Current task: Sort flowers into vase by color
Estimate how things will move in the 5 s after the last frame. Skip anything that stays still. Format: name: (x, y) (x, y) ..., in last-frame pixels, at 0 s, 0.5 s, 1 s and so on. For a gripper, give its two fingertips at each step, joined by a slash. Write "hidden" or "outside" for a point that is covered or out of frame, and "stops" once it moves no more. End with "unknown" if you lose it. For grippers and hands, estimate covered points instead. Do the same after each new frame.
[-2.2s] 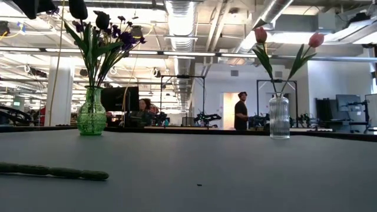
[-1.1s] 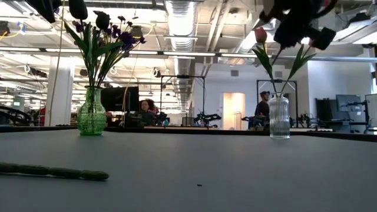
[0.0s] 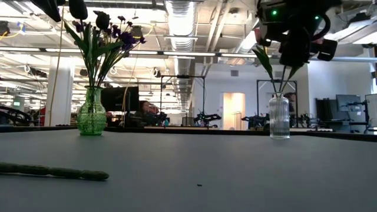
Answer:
pinkish-red flower bunch: (288, 52) (286, 55) (286, 69) (284, 73) stops
robot's left gripper: (58, 21)/(50, 12) (59, 21)/(50, 12) (60, 21)/(51, 12) (60, 21)/(51, 12) (60, 21)/(51, 12) (60, 20)/(51, 12) (58, 20)/(49, 11) (55, 18)/(44, 6) (28, 33)/(7, 16) outside outside
robot's right gripper: (285, 62)/(285, 62) (282, 64)/(282, 64) (286, 78)/(286, 78) (284, 87)/(284, 87) (283, 87)/(280, 86) (285, 86)/(275, 83) (284, 81)/(272, 72) (272, 68)/(266, 53) outside/(194, 14) outside/(7, 23) outside

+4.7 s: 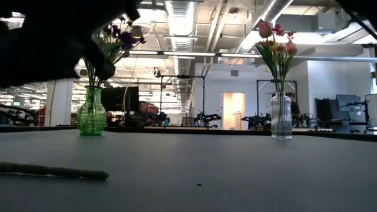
red flower bunch: (35, 170) (25, 175) (24, 178) (24, 181) (38, 165) (112, 71) (202, 39) (230, 19) (233, 10) (216, 9) (184, 17)
robot's left gripper: outside outside outside outside outside (25, 47)/outside (44, 18)/(8, 2) outside outside outside outside
robot's right gripper: outside outside outside outside outside (154, 79)/(155, 78) (256, 24)/(257, 24) (244, 58)/(244, 58) outside outside outside

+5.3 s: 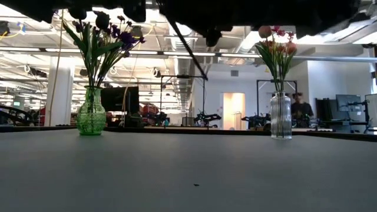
pinkish-red flower bunch: (282, 72) (282, 72) (282, 72) (282, 72) (282, 72) (282, 72) (283, 71) (283, 71) (286, 69) (290, 68) (292, 68)
red flower bunch: (172, 22) (168, 28) (164, 33) (180, 31) (247, 26) (258, 25) (263, 30) (269, 36) (273, 42) (275, 49) (275, 53)
robot's left gripper: outside outside (169, 5)/(167, 3) (166, 27)/(163, 23) (160, 43)/(157, 40) (161, 44)/(159, 41) (161, 49)/(159, 46) stops
robot's right gripper: outside/(160, 8) (144, 15)/(149, 29) (148, 30)/(148, 30) (171, 37)/(171, 38) (236, 25)/(236, 25) (253, 39)/(253, 39) (258, 41)/(258, 41) (263, 48)/(263, 48) (269, 58)/(269, 58) (273, 69)/(273, 69) (275, 76)/(276, 76)

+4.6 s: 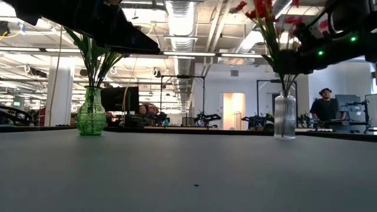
red flower bunch: (276, 50) (275, 53) (274, 56) (271, 58) stops
robot's left gripper: (160, 51)/(158, 48) (160, 51)/(158, 48) (160, 51)/(158, 48) (159, 52)/(158, 49) (159, 54)/(157, 51) (159, 54)/(157, 51) (159, 52)/(156, 49) (136, 36)/(128, 28) (114, 49)/(107, 42) (110, 63)/(104, 56) (94, 106)/(86, 105)
robot's right gripper: (273, 70)/(273, 70) (275, 76)/(276, 76) (274, 77)/(277, 76) (268, 76)/(277, 73) (267, 76)/(275, 73) (271, 75)/(278, 72) (270, 64)/(271, 69) (254, 32)/(245, 44) (271, 62)/(263, 73) (286, 77)/(279, 86) (293, 83)/(286, 89)

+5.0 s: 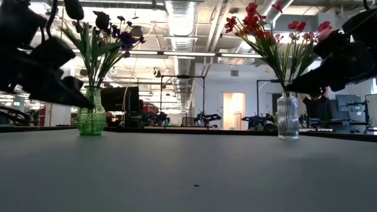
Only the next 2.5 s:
robot's left gripper: (94, 106)/(86, 105) (90, 112)/(82, 113) stops

